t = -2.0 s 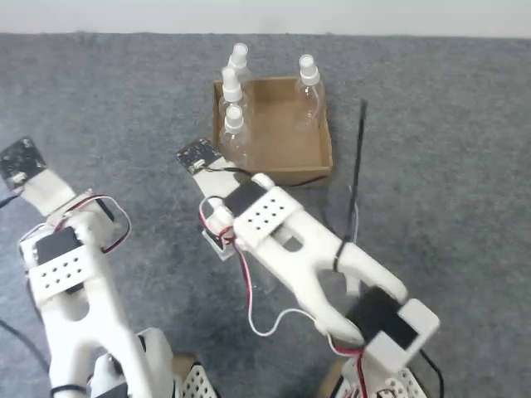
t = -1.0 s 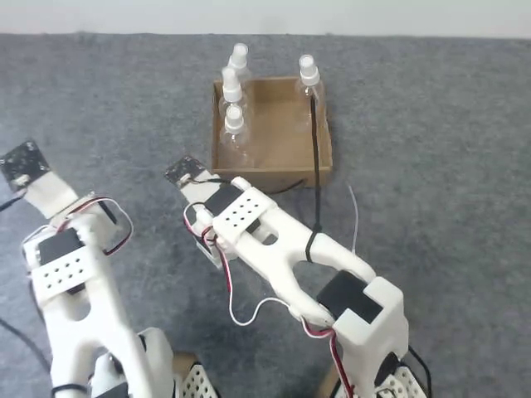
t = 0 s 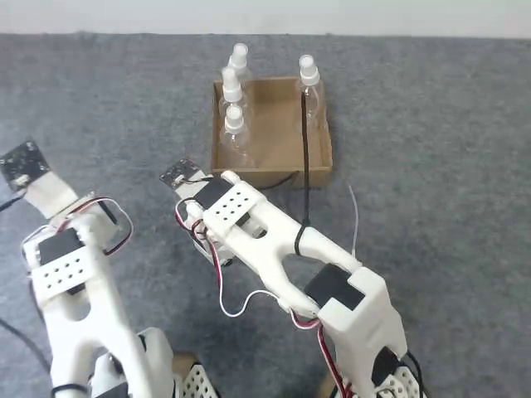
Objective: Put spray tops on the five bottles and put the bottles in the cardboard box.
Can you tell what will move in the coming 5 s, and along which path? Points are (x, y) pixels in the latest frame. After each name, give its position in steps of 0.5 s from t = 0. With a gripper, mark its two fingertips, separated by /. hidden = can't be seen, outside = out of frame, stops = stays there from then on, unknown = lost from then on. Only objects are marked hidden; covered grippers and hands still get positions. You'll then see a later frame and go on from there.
clear plastic bottle: (246, 261) (248, 264) (251, 266) (260, 264) (294, 244) (356, 214) (393, 203) (431, 198) (441, 197) stops
left gripper: (97, 228)/(110, 220) (98, 229)/(111, 220) (99, 229)/(112, 221) (100, 230)/(113, 221) (101, 230)/(114, 221) (117, 225)/(131, 219) (158, 221)/(172, 218) (230, 230)/(243, 233) (310, 247)/(319, 252) (344, 260)/(352, 269) (343, 258)/(358, 274)
right gripper: (226, 265)/(256, 243) (227, 264)/(257, 242) (229, 263)/(259, 241) (236, 258)/(268, 236) (270, 234)/(306, 217) (332, 197)/(377, 189) (376, 176)/(428, 176) (417, 164)/(473, 175) (430, 164)/(488, 177) stops

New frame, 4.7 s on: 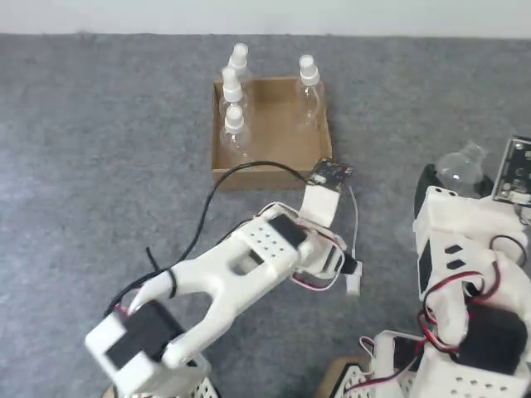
white spray top with tube: (354, 251) hidden (353, 252) (354, 252) (355, 252) (350, 252) (323, 255) (270, 251) (227, 255) (206, 292) (206, 292)
left gripper: (348, 259)/(357, 269) (340, 258)/(358, 278) (330, 258)/(348, 287) (326, 260)/(345, 297) (326, 260)/(345, 294) (320, 260)/(332, 281) (288, 259)/(294, 272) (221, 245)/(222, 264) (179, 239)/(179, 260) (178, 215)/(186, 229) (160, 215)/(189, 225)
right gripper: (430, 164)/(487, 177) (430, 164)/(487, 177) (430, 165)/(487, 177) (430, 165)/(487, 177) (430, 165)/(487, 177) (430, 165)/(487, 177) (430, 165)/(487, 177) (430, 165)/(487, 177) (430, 165)/(487, 177) (426, 166)/(483, 178) (420, 166)/(476, 177)

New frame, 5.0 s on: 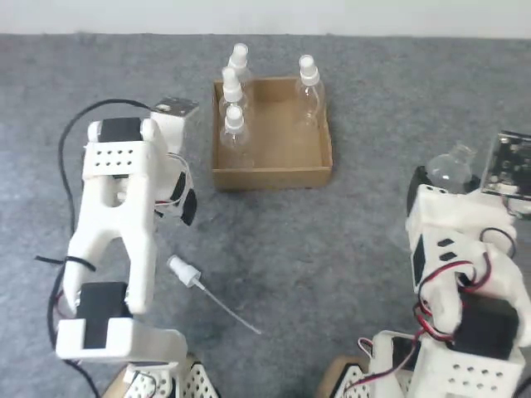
clear plastic bottle: (433, 197) (430, 199) (426, 200) (426, 200) (426, 200) (422, 200) (390, 200) (335, 200) (295, 201) (278, 205) (266, 210)
white spray top with tube: (206, 292) (206, 292) (206, 292) (202, 296) (197, 301) (193, 286) (187, 258) (183, 228) (174, 180) (164, 163) (154, 155)
left gripper: (160, 215)/(189, 225) (155, 235)/(187, 234) (150, 255)/(184, 243) (161, 262)/(195, 254) (173, 270)/(207, 265) (172, 253)/(197, 248) (167, 224)/(188, 218) (159, 183)/(179, 173) (134, 133)/(149, 122) (116, 122)/(131, 109) (99, 121)/(117, 106)
right gripper: (420, 166)/(476, 177) (416, 167)/(472, 177) (412, 169)/(468, 178) (412, 169)/(468, 178) (412, 169)/(468, 178) (408, 169)/(463, 178) (370, 172)/(422, 172) (310, 180)/(357, 169) (266, 190)/(306, 170) (249, 198)/(285, 174) (238, 206)/(271, 178)

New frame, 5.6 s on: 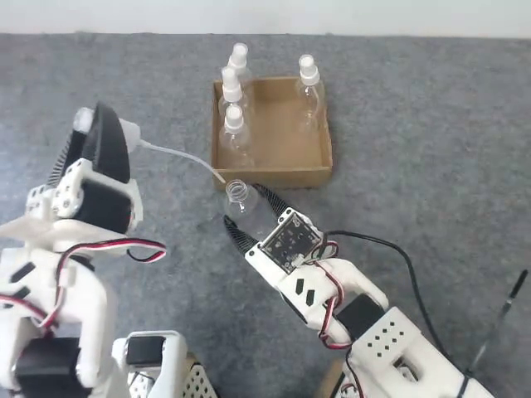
clear plastic bottle: (251, 216) (251, 216) (251, 216) (252, 219) (253, 221) (253, 222) (252, 224) (244, 231) (240, 235) (241, 233) (244, 231)
white spray top with tube: (143, 145) (161, 149) (195, 168) (221, 182) (232, 186) (237, 194) (239, 202) (229, 211) (226, 218) (230, 220) (234, 217)
left gripper: (80, 120)/(100, 102) (105, 121)/(127, 105) (148, 135)/(169, 121) (183, 148)/(205, 138) (201, 151)/(226, 145) (191, 145)/(226, 139) (176, 142)/(219, 135) (162, 157)/(201, 147) (162, 168)/(199, 158) (174, 172)/(211, 166) (179, 181)/(215, 177)
right gripper: (225, 216)/(253, 184) (225, 216)/(253, 184) (224, 216)/(253, 184) (225, 219)/(254, 187) (226, 221)/(255, 190) (228, 223)/(256, 192) (227, 225)/(255, 194) (219, 233)/(246, 200) (215, 238)/(240, 204) (217, 236)/(242, 203) (219, 234)/(246, 200)

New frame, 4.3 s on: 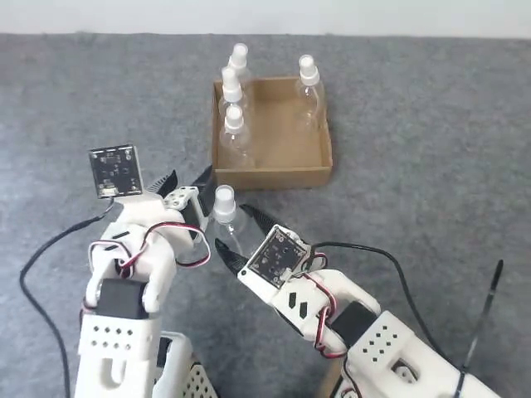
clear plastic bottle: (241, 235) (242, 232) (250, 229) (261, 222) (274, 214) (279, 207) (288, 193) (290, 169) (291, 144) (296, 130) (302, 136)
white spray top with tube: (230, 222) (230, 217) (243, 222) (256, 214) (270, 203) (276, 195) (288, 177) (292, 152) (295, 126) (300, 112) (304, 117)
left gripper: (174, 170)/(212, 164) (175, 178)/(211, 173) (192, 183)/(229, 184) (166, 188)/(202, 185) (127, 193)/(163, 183) (132, 193)/(167, 184) stops
right gripper: (216, 239)/(241, 205) (217, 234)/(243, 201) (223, 233)/(254, 199) (234, 222)/(268, 191) (246, 209)/(282, 182) (253, 202)/(290, 175) (262, 185)/(302, 162) (266, 160)/(309, 140) (268, 135)/(313, 118) (274, 121)/(319, 107) (281, 130)/(324, 116)

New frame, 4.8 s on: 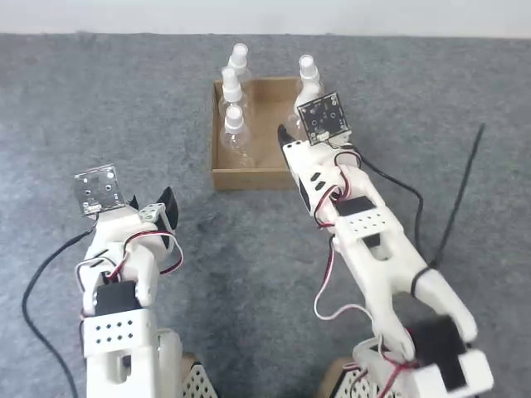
clear plastic bottle: (302, 133) (303, 140) (303, 138) (303, 138) (304, 138) (308, 141) stops
white spray top with tube: (304, 114) (304, 123) (304, 121) (304, 120) (305, 121) (310, 125) stops
right gripper: (280, 124)/(324, 111) (281, 139)/(324, 123) (280, 137)/(324, 121) (281, 137)/(324, 120) (282, 136)/(326, 120) (287, 137)/(334, 118) (293, 139)/(343, 122) (300, 147)/(353, 131) (313, 156)/(370, 142) (328, 184)/(389, 167) (332, 203)/(393, 184)

